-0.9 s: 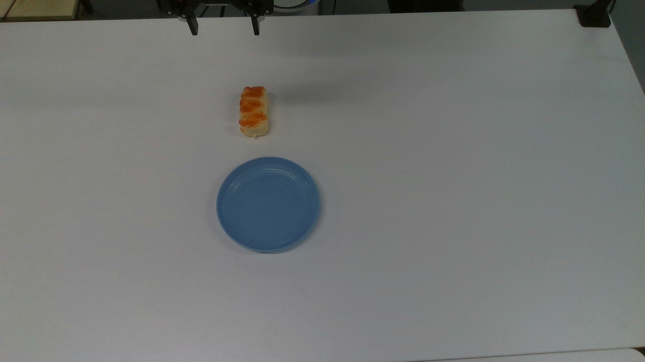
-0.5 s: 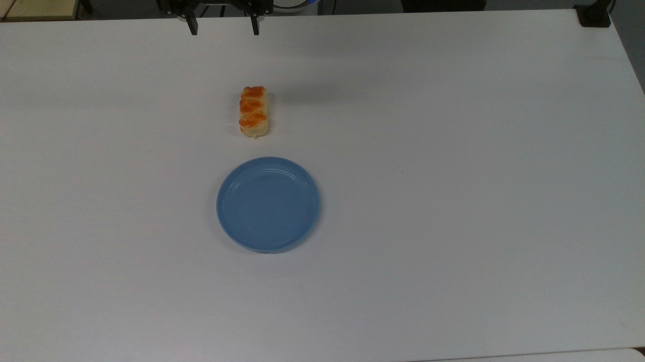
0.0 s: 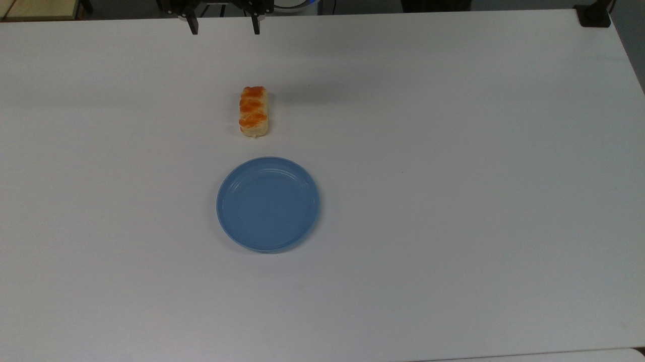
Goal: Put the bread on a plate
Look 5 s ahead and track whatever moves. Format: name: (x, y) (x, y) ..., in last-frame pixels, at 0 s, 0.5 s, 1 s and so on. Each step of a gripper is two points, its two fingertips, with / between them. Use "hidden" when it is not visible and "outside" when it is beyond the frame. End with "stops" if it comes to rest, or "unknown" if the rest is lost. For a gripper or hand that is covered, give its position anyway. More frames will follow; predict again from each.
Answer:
golden bread roll: (254, 112) (254, 112) (254, 112) (254, 112) (254, 112) (254, 112) (254, 112) (254, 112) (255, 112) (247, 115) (252, 133)
gripper: (198, 30)/(253, 30) (199, 31)/(254, 30) (199, 31)/(254, 30) (209, 44)/(262, 43) (219, 82)/(266, 82) (228, 101)/(271, 99) (236, 109)/(277, 106) (238, 117)/(278, 114) (246, 119)/(265, 118) (240, 123)/(252, 122) (242, 131)/(259, 130)

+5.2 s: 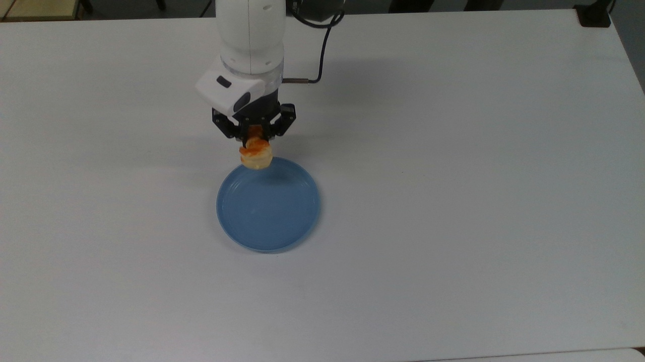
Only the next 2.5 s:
golden bread roll: (256, 142) (262, 184) (269, 202) stops
gripper: (246, 146)/(264, 145) (252, 186)/(270, 186) (252, 199)/(284, 200) (247, 197)/(294, 199) (227, 129)/(281, 133) (222, 56)/(277, 59)

